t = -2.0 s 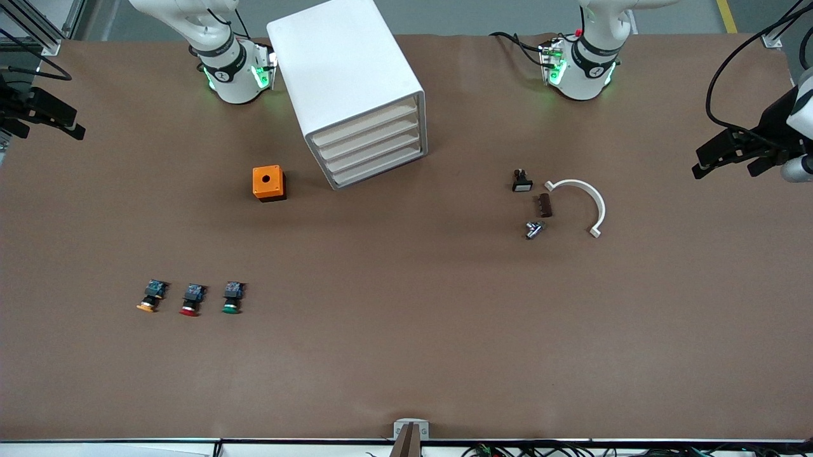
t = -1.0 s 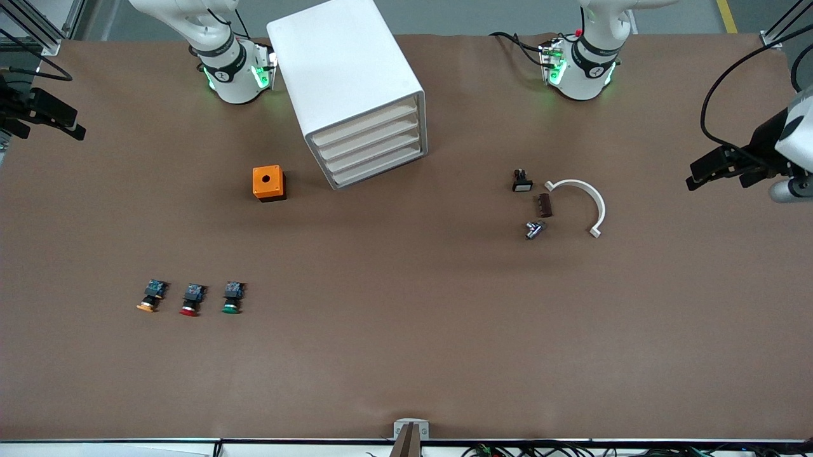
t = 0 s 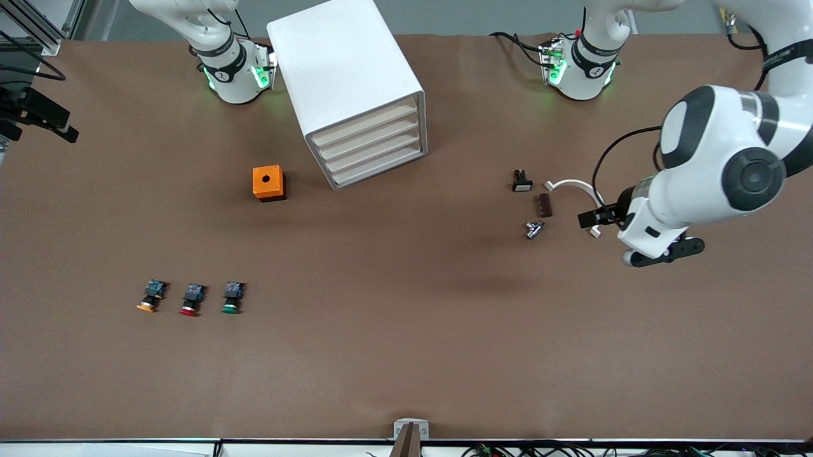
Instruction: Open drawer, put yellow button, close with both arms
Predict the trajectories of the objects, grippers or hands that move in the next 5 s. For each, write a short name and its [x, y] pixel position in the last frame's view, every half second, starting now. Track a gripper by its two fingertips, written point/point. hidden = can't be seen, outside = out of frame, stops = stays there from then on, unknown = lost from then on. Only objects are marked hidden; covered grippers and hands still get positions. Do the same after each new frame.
robot's left gripper: [584, 221]/[625, 211] [546, 220]/[583, 201] [500, 207]/[525, 174] [452, 190]/[463, 153] [427, 178]/[430, 146] [410, 146]/[413, 128] [398, 132]/[400, 114] [391, 121]/[393, 105] [391, 110]/[392, 100] [391, 107]/[391, 103] [394, 112]/[394, 109]
robot's right gripper: [21, 136]/[74, 138] [14, 149]/[67, 152] [48, 189]/[95, 193] [54, 210]/[98, 216] [86, 244]/[125, 249] [101, 260]/[136, 266] [116, 277]/[150, 283] [134, 286]/[165, 293] [140, 288]/[171, 295] [145, 291]/[170, 297] [152, 295]/[166, 298]

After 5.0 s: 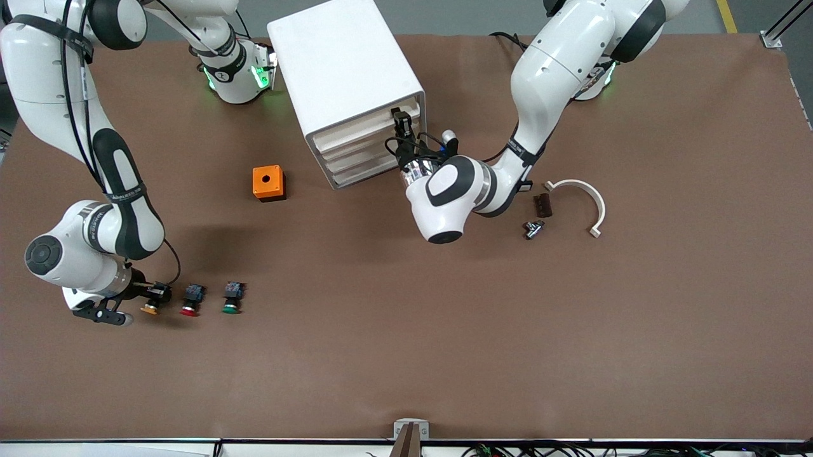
yellow push button: [155, 298] [156, 298] [146, 290] [161, 243] [184, 194] [229, 167] [290, 157] [335, 158] [361, 158] [372, 158] [381, 158]
white cabinet drawer: [352, 89] [362, 111] [372, 133] [377, 145] [380, 151] stops
robot's left gripper: [394, 111]/[394, 108] [405, 130]/[405, 127] [418, 148]/[417, 145] [426, 161]/[426, 158] [429, 166]/[429, 160] [431, 182]/[433, 160] [428, 192]/[437, 163] [433, 215]/[448, 181] [423, 227]/[442, 193] [425, 238]/[451, 207] [424, 246]/[454, 219]
robot's right gripper: [152, 295]/[166, 298] [153, 294]/[167, 296] [145, 285]/[159, 288] [154, 242]/[168, 249] [186, 182]/[201, 192] [238, 153]/[253, 165] [303, 145]/[316, 157] [340, 148]/[352, 160] [364, 152]/[376, 163] [379, 152]/[390, 163] [391, 149]/[402, 160]

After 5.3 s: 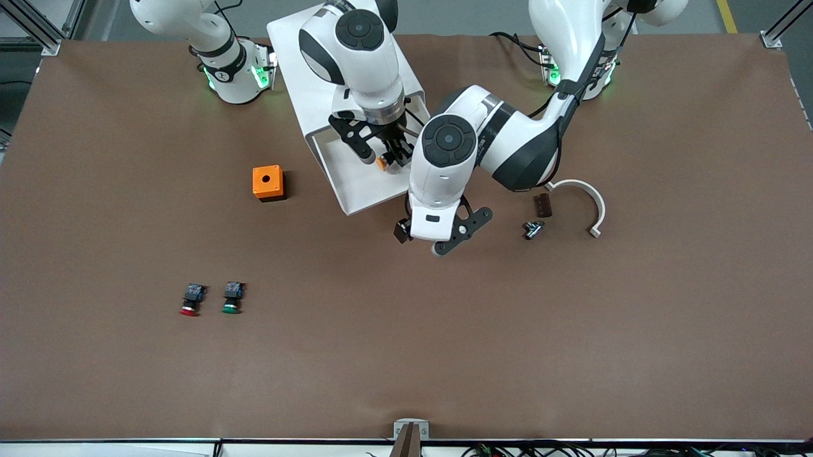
white cabinet drawer: [380, 151] [380, 151] [380, 151] [380, 151] [379, 149] [372, 137] [363, 119] [354, 97] [349, 84] stops
robot's left gripper: [409, 236]/[440, 212] [421, 245]/[454, 221] [421, 244]/[454, 221] [407, 231]/[440, 211] [392, 217]/[425, 199] [377, 201]/[411, 185] [360, 181]/[394, 167] [352, 167]/[386, 154] [349, 159]/[382, 146] [346, 153]/[378, 138] [343, 149]/[375, 134]
robot's right gripper: [393, 150]/[404, 162] [368, 153]/[397, 176] [298, 171]/[338, 185] [187, 187]/[232, 194] [104, 190]/[150, 192] [75, 186]/[125, 184] [56, 189]/[106, 186] [34, 189]/[88, 185] [9, 161]/[67, 158] [9, 148]/[66, 143] [4, 139]/[59, 137]

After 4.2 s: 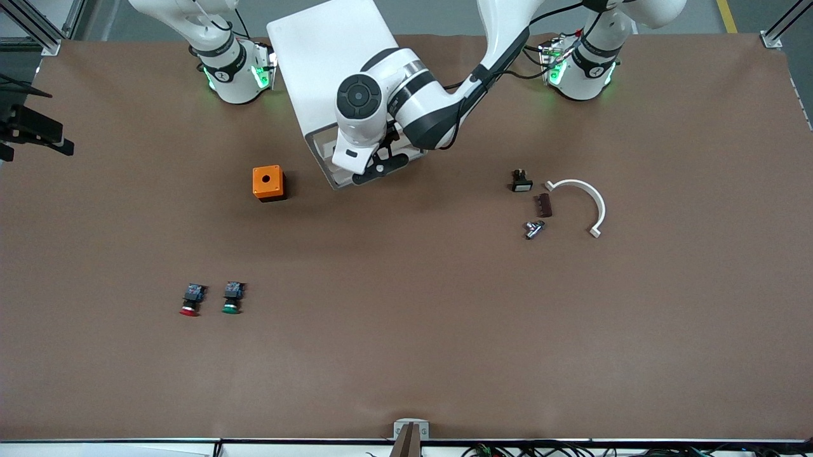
robot's left gripper: [350, 158]/[383, 144] [345, 151]/[377, 137] [343, 148]/[375, 133] [342, 144]/[374, 130] [342, 145]/[375, 131] [353, 170]/[386, 152] [380, 202]/[411, 179] [421, 214]/[453, 189] [523, 179]/[565, 160] [616, 151]/[661, 142] [643, 144]/[686, 140]
robot's right gripper: [14, 156]/[71, 150] [9, 145]/[66, 140] [4, 137]/[59, 135] [11, 136]/[65, 133] [20, 128]/[72, 125] [20, 128]/[72, 125] [11, 129]/[64, 126] [5, 128]/[58, 127] stops

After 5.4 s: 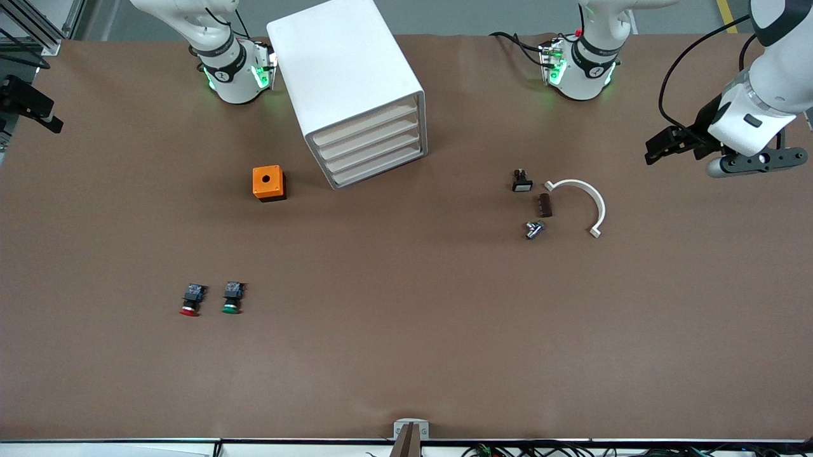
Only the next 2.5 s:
robot's left gripper: [649, 162]/[694, 157] [671, 160]/[718, 155] [677, 155]/[727, 151] [681, 154]/[730, 150] [683, 159]/[733, 155] [687, 165]/[739, 161]

